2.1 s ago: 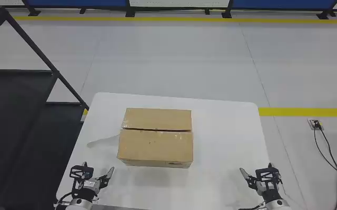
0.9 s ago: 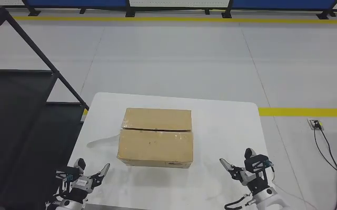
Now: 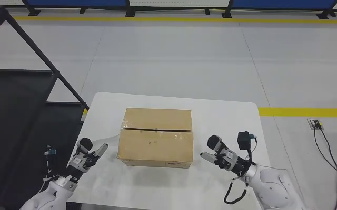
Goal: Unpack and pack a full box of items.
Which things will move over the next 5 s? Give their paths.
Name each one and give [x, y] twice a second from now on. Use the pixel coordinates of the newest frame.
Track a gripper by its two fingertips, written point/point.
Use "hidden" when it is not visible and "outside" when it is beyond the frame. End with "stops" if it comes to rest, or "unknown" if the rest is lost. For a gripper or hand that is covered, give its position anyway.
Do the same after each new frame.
robot's left gripper: [86, 139]/[107, 146] [88, 137]/[108, 142] [97, 133]/[113, 136] [95, 129]/[112, 131] [101, 130]/[117, 140] [107, 151]/[122, 172] [105, 152]/[124, 172] stops
robot's right gripper: [201, 155]/[210, 138] [200, 151]/[208, 136] [193, 144]/[196, 131] [198, 150]/[190, 133] [188, 188]/[182, 160] [189, 191]/[181, 167] [193, 164]/[180, 150] [194, 133]/[183, 140] [189, 117]/[183, 131] [195, 95]/[188, 106] [179, 91]/[185, 98]

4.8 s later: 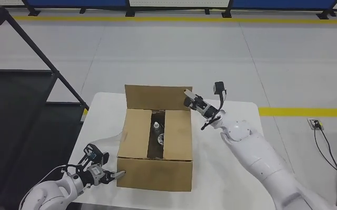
robot's left gripper: [107, 154]/[126, 173] [107, 154]/[126, 173] [107, 154]/[126, 173] [97, 147]/[118, 162] [87, 145]/[110, 151] [99, 143]/[121, 151] [102, 144]/[124, 154] [96, 144]/[118, 154] [96, 149]/[117, 167] [105, 143]/[129, 158] [95, 140]/[119, 152]
robot's right gripper: [186, 90]/[186, 99] [176, 91]/[186, 98] [176, 94]/[186, 103] [179, 89]/[181, 95] [172, 95]/[174, 102] [149, 121]/[157, 128] [141, 132]/[151, 138] [141, 123]/[146, 131] [135, 116]/[137, 124] [127, 114]/[127, 123] [127, 117]/[125, 126]

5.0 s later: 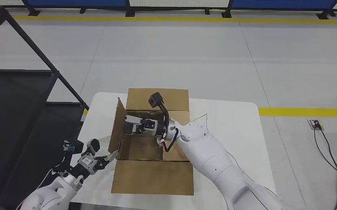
robot's left gripper: [95, 140]/[119, 152] [81, 142]/[105, 149] [76, 147]/[101, 149] [77, 147]/[102, 149] [66, 132]/[94, 136] [106, 128]/[128, 143] [148, 138]/[165, 151] [163, 144]/[178, 153] [171, 136]/[186, 149] [186, 131]/[205, 151] [201, 139]/[221, 160]
robot's right gripper: [127, 117]/[125, 126] [143, 111]/[137, 118] [153, 110]/[145, 116] [160, 110]/[151, 115] [165, 111]/[155, 114] [185, 129]/[173, 120] [221, 133]/[206, 122] [234, 134]/[218, 125] [241, 138]/[224, 128] [263, 140]/[243, 130] [280, 146]/[259, 136]

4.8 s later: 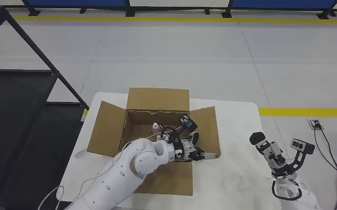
small white plastic bottle: [156, 130] [156, 130] [156, 130] hidden [156, 130] [156, 130] [155, 129] [153, 123] [165, 110] [204, 108] [240, 112]
robot's left gripper: [197, 136]/[217, 157] [203, 140]/[223, 161] [202, 132]/[222, 155] [157, 106]/[177, 124] [90, 109]/[108, 118] [72, 126]/[88, 131] [68, 129]/[81, 133] [69, 130]/[81, 133] [75, 128]/[88, 133] [82, 128]/[96, 134] [88, 128]/[102, 136]
robot's right gripper: [275, 144]/[254, 133] [286, 147]/[263, 138] [277, 144]/[259, 133] [228, 124]/[228, 113] [167, 123]/[183, 110] [147, 138]/[167, 122] [145, 135]/[163, 121] [146, 124]/[151, 121] [152, 108]/[157, 105] [209, 99]/[215, 98] [241, 107]/[246, 108]

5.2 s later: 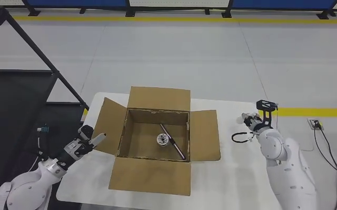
small white plastic bottle: [244, 119] [246, 125] stops
round silver metal part: [163, 140] [163, 140] [163, 140] [163, 140] [163, 140] [163, 140] [162, 139] [180, 132] [199, 125] [221, 128] [239, 138]
robot's left gripper: [90, 128]/[105, 135] [93, 127]/[109, 134] [90, 127]/[105, 134] [84, 130]/[97, 136] [78, 135]/[90, 140] stops
robot's right gripper: [244, 114]/[249, 115] [241, 120]/[250, 122] [236, 113]/[262, 119] [184, 114]/[209, 100] [149, 147]/[167, 127] [153, 146]/[173, 129] [155, 141]/[164, 135] [150, 126]/[158, 120] [181, 123]/[190, 117] [214, 127]/[223, 126] [238, 136]/[247, 139]

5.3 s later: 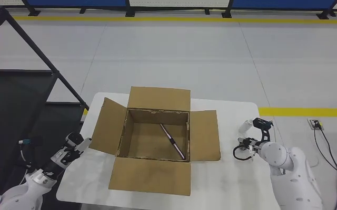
brown cardboard box: [155, 139] [155, 139] [155, 139] [155, 139] [155, 139] [155, 139] [155, 137] [154, 133] stops
shiny metal rod: [173, 142] [173, 142] [173, 142] [173, 142] [173, 142] [173, 142] [168, 137] [164, 127] [184, 124] [202, 135] [220, 145]
robot's left gripper: [78, 135]/[90, 140] [78, 135]/[90, 140] [78, 135]/[90, 140] [70, 137]/[82, 141] stops
robot's right gripper: [239, 139]/[249, 143] [237, 134]/[261, 143] [176, 134]/[200, 117] [154, 146]/[175, 129] [163, 144]/[177, 134] [167, 144]/[176, 138] [167, 138]/[168, 138] [158, 125]/[158, 125] [188, 123]/[189, 123] [231, 138]/[232, 138] [228, 147]/[228, 147]

